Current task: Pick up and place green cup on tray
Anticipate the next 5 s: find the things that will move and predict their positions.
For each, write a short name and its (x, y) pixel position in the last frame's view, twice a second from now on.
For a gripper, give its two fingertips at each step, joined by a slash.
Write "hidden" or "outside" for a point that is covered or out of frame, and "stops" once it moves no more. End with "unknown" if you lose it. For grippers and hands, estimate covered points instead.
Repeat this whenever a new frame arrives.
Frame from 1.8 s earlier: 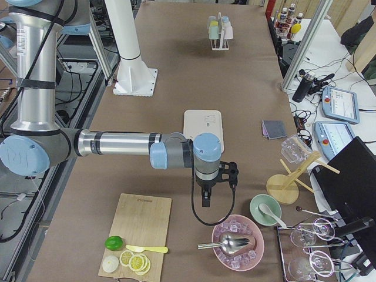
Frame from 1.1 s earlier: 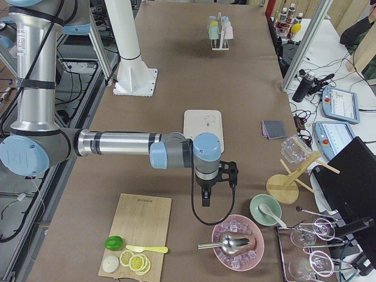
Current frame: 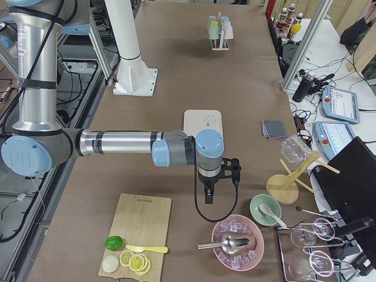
robot's left gripper: outside/(214, 4) (219, 3)/(217, 9) (223, 13)/(219, 19) (223, 24)/(215, 31) (220, 26)/(208, 30) (218, 28)/(206, 28) (218, 30)/(206, 29) (218, 31)/(207, 31) (220, 31)/(209, 31) stops
robot's right gripper: (210, 179)/(210, 200) (210, 176)/(211, 197) (211, 175)/(212, 196) (212, 172)/(213, 193) (213, 156)/(216, 174) (208, 142)/(210, 158) (208, 142)/(209, 158) (208, 142)/(208, 156) (205, 143)/(206, 156) (205, 146)/(205, 156) (204, 148)/(205, 157)

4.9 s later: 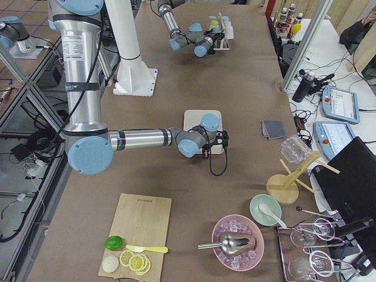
cream rectangular tray: (203, 132) (203, 131) (205, 129) (212, 123) (217, 115) (222, 106) (224, 96) (224, 87) (224, 83) stops
robot's left gripper: (222, 32)/(211, 31) (220, 32)/(210, 30) (218, 32)/(208, 31) (216, 32)/(206, 31) (217, 32)/(207, 31) (217, 33)/(208, 32) (212, 33)/(203, 32) (211, 35)/(202, 33) (213, 34)/(204, 32) stops
robot's right gripper: (204, 147)/(205, 157) (205, 150)/(205, 155) (207, 152)/(207, 153) (214, 145)/(214, 145) (219, 138)/(219, 139) (225, 126)/(225, 126) (227, 112)/(227, 113) (227, 101)/(227, 101) (226, 96)/(226, 97) stops

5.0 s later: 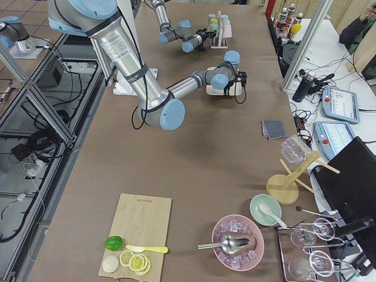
pale green cup: (214, 30) (214, 30) (213, 30) (213, 30) (213, 28) (213, 25) (212, 23) (206, 26) (204, 36) (206, 55) (212, 65)
robot's left gripper: (215, 32)/(205, 30) (215, 32)/(206, 30) (216, 32)/(207, 30) (217, 31)/(208, 29) (216, 31)/(209, 29) (216, 28)/(209, 27) (215, 22)/(208, 21) (211, 22)/(204, 20) (203, 34)/(195, 37) (201, 52)/(196, 60) (211, 65)/(209, 73)
robot's right gripper: (225, 95)/(225, 96) (225, 95)/(225, 98) (226, 90)/(226, 100) (228, 88)/(228, 100) (232, 87)/(232, 99) (235, 85)/(235, 97) (235, 83)/(236, 95) (235, 86)/(237, 99) (234, 106)/(237, 120) (232, 135)/(235, 151) (222, 172)/(223, 193)

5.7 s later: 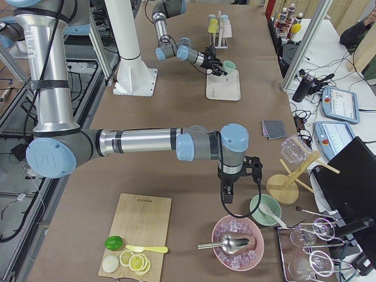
pale green cup: (228, 68) (229, 71) (229, 73) (228, 75) (227, 76) (226, 77) (225, 77) (223, 78) stops
robot's left gripper: (225, 68)/(226, 75) (226, 71)/(228, 78) (227, 73)/(228, 79) (225, 74)/(227, 80) (224, 75)/(226, 82) (223, 76)/(225, 82) (222, 77)/(224, 84) (222, 75)/(224, 83) (225, 68)/(226, 77) (230, 60)/(229, 69) (236, 52)/(231, 61)
robot's right gripper: (226, 180)/(227, 200) (226, 176)/(228, 195) (229, 170)/(228, 189) (226, 176)/(226, 196) (227, 178)/(227, 197) (225, 175)/(226, 195) (221, 175)/(220, 195) (215, 174)/(213, 194) (215, 170)/(213, 190) (216, 169)/(214, 189) (216, 167)/(214, 187)

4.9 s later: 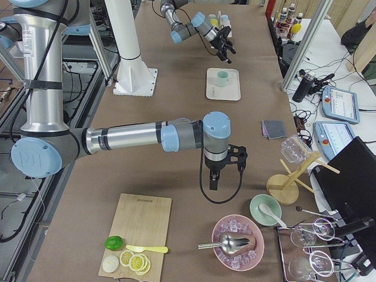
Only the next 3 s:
robot's left gripper: (235, 55)/(230, 63) (239, 38)/(236, 45) (238, 13)/(234, 20) (224, 0)/(221, 5) outside outside outside

